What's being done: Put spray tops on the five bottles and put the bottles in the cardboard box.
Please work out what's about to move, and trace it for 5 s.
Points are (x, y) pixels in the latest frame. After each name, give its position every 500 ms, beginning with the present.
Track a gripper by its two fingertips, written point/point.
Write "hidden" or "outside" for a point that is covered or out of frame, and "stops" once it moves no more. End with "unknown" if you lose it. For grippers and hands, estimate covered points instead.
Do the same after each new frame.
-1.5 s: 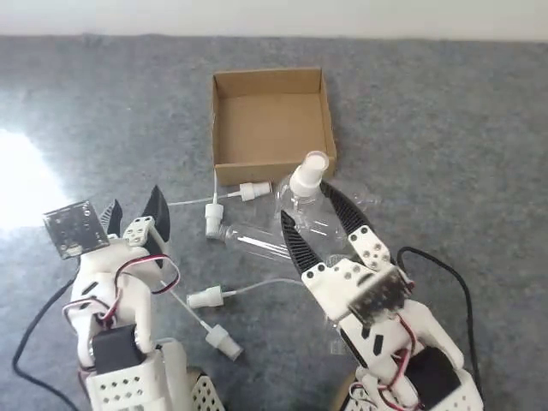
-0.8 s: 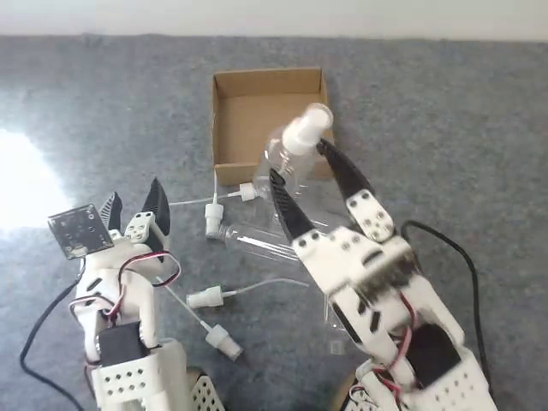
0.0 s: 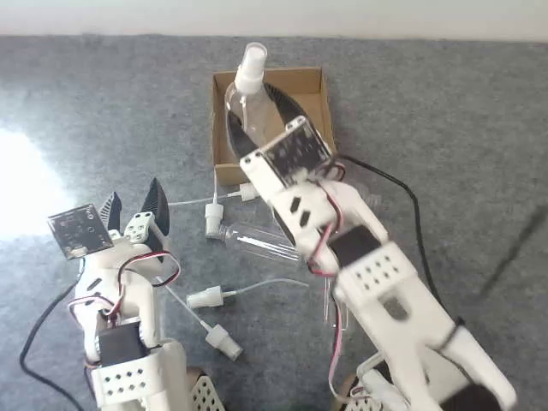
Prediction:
clear bottle with spray top: (249, 98) (248, 87) (246, 76) (243, 71) (238, 71) (233, 71) (232, 71) (232, 72) (234, 73) (237, 74) (240, 75)
right gripper: (229, 110)/(264, 83) (228, 96)/(261, 73) (228, 81)/(259, 62) (225, 75)/(254, 58) (221, 74)/(248, 57) (217, 74)/(242, 56) (215, 74)/(240, 56) (216, 75)/(241, 57) (217, 76)/(243, 58) (217, 76)/(248, 56) (218, 76)/(253, 54)

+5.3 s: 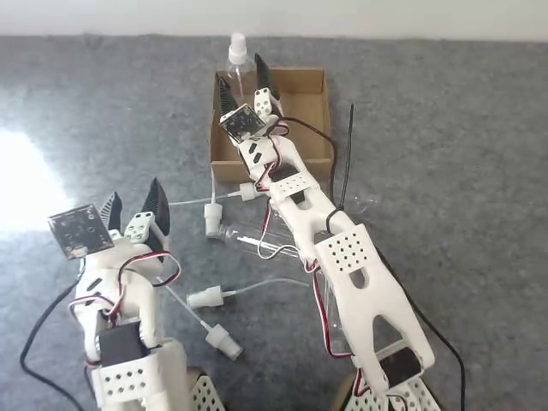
left gripper: (116, 191)/(156, 177) (116, 191)/(156, 177) (116, 191)/(156, 177) (116, 191)/(156, 177) (114, 191)/(154, 177) (105, 194)/(145, 178) (95, 197)/(135, 179) (83, 201)/(122, 182) stops
right gripper: (218, 76)/(256, 53) (224, 82)/(261, 59) (229, 87)/(267, 64) (235, 89)/(274, 65) (241, 91)/(282, 65) (242, 123)/(282, 97) (241, 161)/(278, 136) (231, 231)/(262, 202) (233, 239)/(261, 209) (234, 247)/(260, 215) (239, 253)/(262, 219)

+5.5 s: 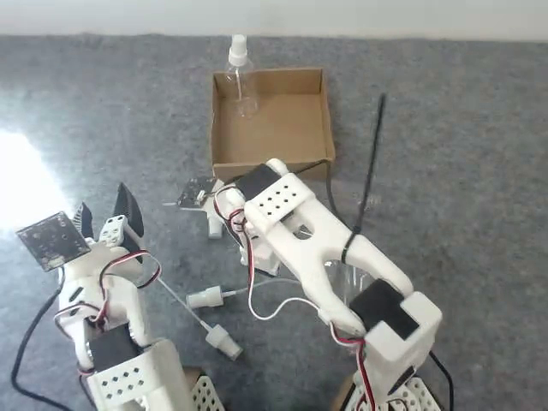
right gripper: (249, 256)/(270, 221) (250, 259)/(269, 223) (252, 259)/(268, 225) (253, 259)/(267, 227) (253, 256)/(268, 223) (255, 246)/(274, 214) (262, 241)/(289, 209) (265, 237)/(302, 203) (256, 231)/(298, 199) (249, 226)/(287, 196) (243, 226)/(279, 196)

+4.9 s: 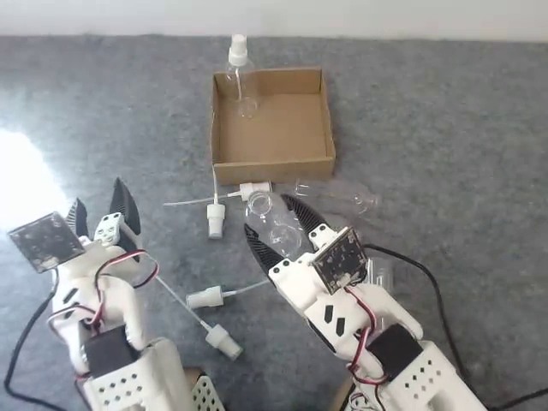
clear open bottle: (274, 224) (264, 234) (260, 238) (260, 239) (277, 230) (292, 215) (296, 212) stops
white spray top with straight tube: (216, 210) (216, 210) (216, 210) (216, 210) (216, 210) (216, 210) (216, 210) (209, 208) (188, 207) (164, 208) (164, 208)
left gripper: (77, 197)/(118, 177) (141, 185)/(187, 182) (187, 186)/(233, 195) (193, 192)/(239, 199) (169, 187)/(214, 193) (164, 210)/(211, 218) (175, 210)/(221, 214) (180, 208)/(216, 211) (164, 209)/(191, 209) (118, 211)/(146, 205) (102, 212)/(136, 206)
right gripper: (245, 223)/(281, 194) (236, 236)/(271, 204) (233, 241)/(266, 209) (230, 243)/(263, 210) (249, 232)/(284, 203) (266, 216)/(302, 190) (270, 212)/(308, 187) stops

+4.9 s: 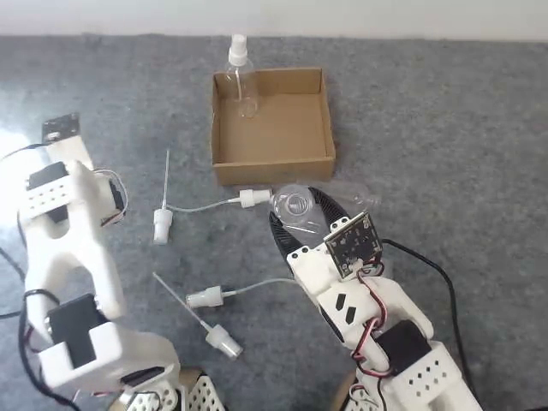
clear open bottle: (296, 212) (296, 212) (303, 206) (326, 190) stops
white spray top with straight tube: (164, 208) (164, 208) hidden (164, 208) (164, 208) (164, 208) (168, 219) (173, 229) (177, 240) (179, 238) (182, 244)
white spray top with curved tube: (231, 201) (231, 201) (231, 201) (231, 201) (231, 201) hidden hidden hidden (239, 213) hidden (233, 227)
left gripper: (91, 214)/(121, 205) (149, 205)/(196, 206) (186, 186)/(219, 207) (210, 185)/(235, 212) (232, 190)/(256, 223) (245, 190)/(267, 224) (242, 190)/(263, 223) (239, 190)/(259, 221) (235, 189)/(255, 219) (245, 194)/(266, 226) (243, 203)/(258, 229)
right gripper: (271, 212)/(308, 187) (271, 212)/(308, 187) (278, 206)/(316, 183) (302, 186)/(344, 169) stops

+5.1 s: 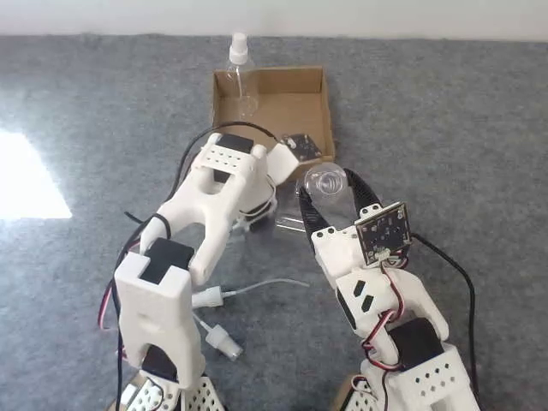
white spray top with straight tube: (183, 246) (182, 254) (182, 262) (181, 271) stops
white spray top with curved tube: (233, 227) hidden hidden hidden (199, 250) (197, 251) (200, 257) (203, 254) (202, 249) (198, 236) (193, 219)
left gripper: (242, 205)/(256, 229) (239, 213)/(253, 237) (235, 221)/(249, 244) (231, 229)/(246, 252) (213, 232)/(229, 256) (202, 231)/(219, 256) (208, 234)/(227, 263) (213, 237)/(226, 256) (213, 235)/(223, 252) (210, 221)/(219, 238) (208, 204)/(217, 221)

